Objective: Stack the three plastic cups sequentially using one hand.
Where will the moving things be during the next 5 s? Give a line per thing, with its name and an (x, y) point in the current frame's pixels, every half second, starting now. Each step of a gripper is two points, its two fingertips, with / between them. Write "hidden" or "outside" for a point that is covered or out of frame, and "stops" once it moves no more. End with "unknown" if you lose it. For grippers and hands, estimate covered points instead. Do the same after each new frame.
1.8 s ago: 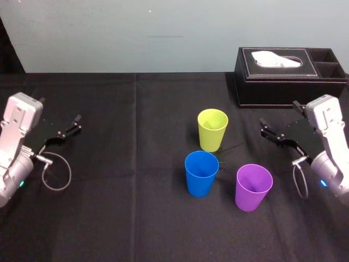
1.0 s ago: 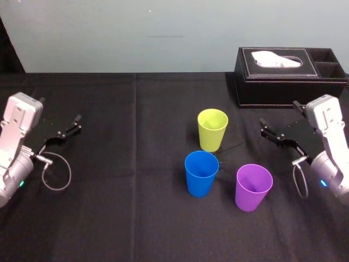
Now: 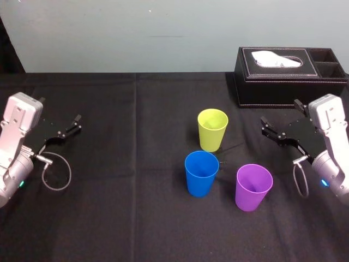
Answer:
purple plastic cup: (253, 187) (253, 187) (253, 187) (253, 187) (253, 187) (253, 187) (253, 187) (253, 187) (253, 187) (252, 183) (247, 167)
robot's right gripper: (263, 118)/(294, 103) (270, 126)/(300, 112) (282, 167)/(308, 147) (275, 201)/(295, 173) (264, 215)/(281, 183) (257, 209)/(274, 181) (246, 205)/(263, 178) (240, 200)/(258, 174) (239, 197)/(258, 172) (241, 193)/(255, 174) (239, 172)/(253, 153)

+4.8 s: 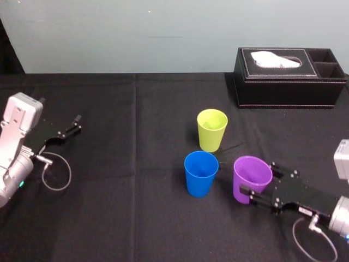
purple plastic cup: (251, 179) (241, 148) (231, 117) (225, 105) (221, 105) (218, 105) (215, 116) (213, 125) stops
robot's right gripper: (240, 185)/(254, 167) (229, 144)/(244, 126) (217, 114)/(233, 99) (213, 104)/(229, 90) (209, 105)/(225, 92) (207, 108)/(222, 95) (206, 111)/(221, 97) (203, 114)/(225, 95) (206, 112)/(227, 92) (225, 143)/(246, 119) (233, 185)/(252, 158)

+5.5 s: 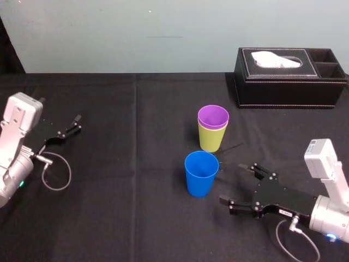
blue plastic cup: (201, 173) (201, 173) (201, 173) (201, 173) (201, 172) (199, 171) (198, 171) (198, 170) (198, 170) (205, 144) (212, 118)
robot's right gripper: (219, 197)/(237, 169) (209, 196)/(226, 170) (199, 193)/(216, 168) (194, 188)/(212, 163) (191, 183)/(209, 159) (186, 179)/(205, 155) (182, 179)/(200, 156) (181, 179)/(198, 157) (184, 174)/(197, 156) (191, 139)/(206, 123) (196, 100)/(213, 88)

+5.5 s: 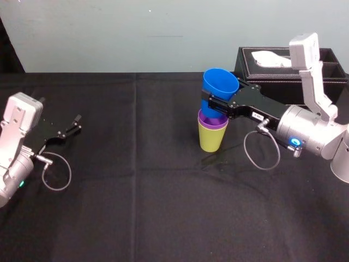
blue plastic cup: (218, 92) (218, 97) (218, 104) (216, 111) (214, 118) (213, 123) stops
robot's right gripper: (203, 92)/(219, 81) (203, 96)/(220, 85) (203, 105)/(219, 94) (201, 106)/(221, 92) (200, 107)/(223, 91) (225, 105)/(252, 93) (252, 103)/(283, 98) (251, 108)/(282, 102) stops

